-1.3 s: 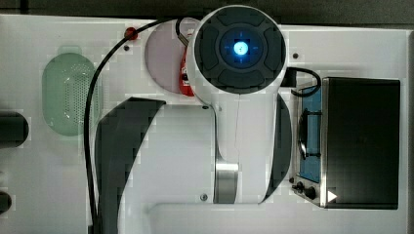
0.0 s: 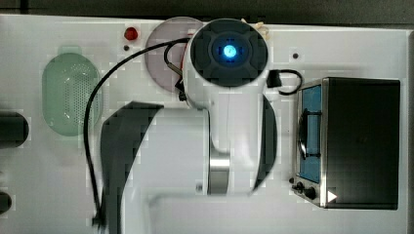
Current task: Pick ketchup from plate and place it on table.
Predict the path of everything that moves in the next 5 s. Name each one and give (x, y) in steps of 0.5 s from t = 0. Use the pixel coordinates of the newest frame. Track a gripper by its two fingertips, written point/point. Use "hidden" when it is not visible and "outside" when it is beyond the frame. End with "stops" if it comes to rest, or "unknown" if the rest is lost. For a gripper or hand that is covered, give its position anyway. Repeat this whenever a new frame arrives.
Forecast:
red ketchup bottle: (192, 66) (192, 66) (192, 66) (192, 66) (192, 66) (190, 63) (189, 60) (195, 64) (205, 74) (216, 84) (217, 109)
gripper: (228, 120)/(193, 98) (221, 111)/(190, 94) (212, 92)/(182, 82) (213, 82)/(185, 77) (207, 79)/(180, 76) (206, 79)/(181, 77) (203, 77)/(184, 76) (206, 78)/(186, 76) (212, 73)/(187, 69) (231, 103)/(204, 96) (231, 151)/(210, 143)

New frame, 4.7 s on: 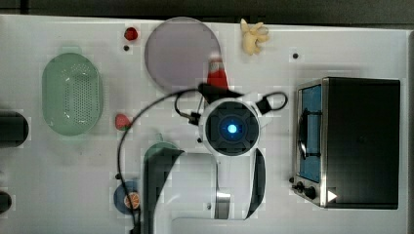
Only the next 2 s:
red ketchup bottle: (220, 99) (215, 117) (210, 125) stops
gripper: (232, 130)/(208, 122) (227, 153)/(207, 146) (229, 147)/(204, 137) (229, 141)/(203, 126) (231, 123)/(201, 96)

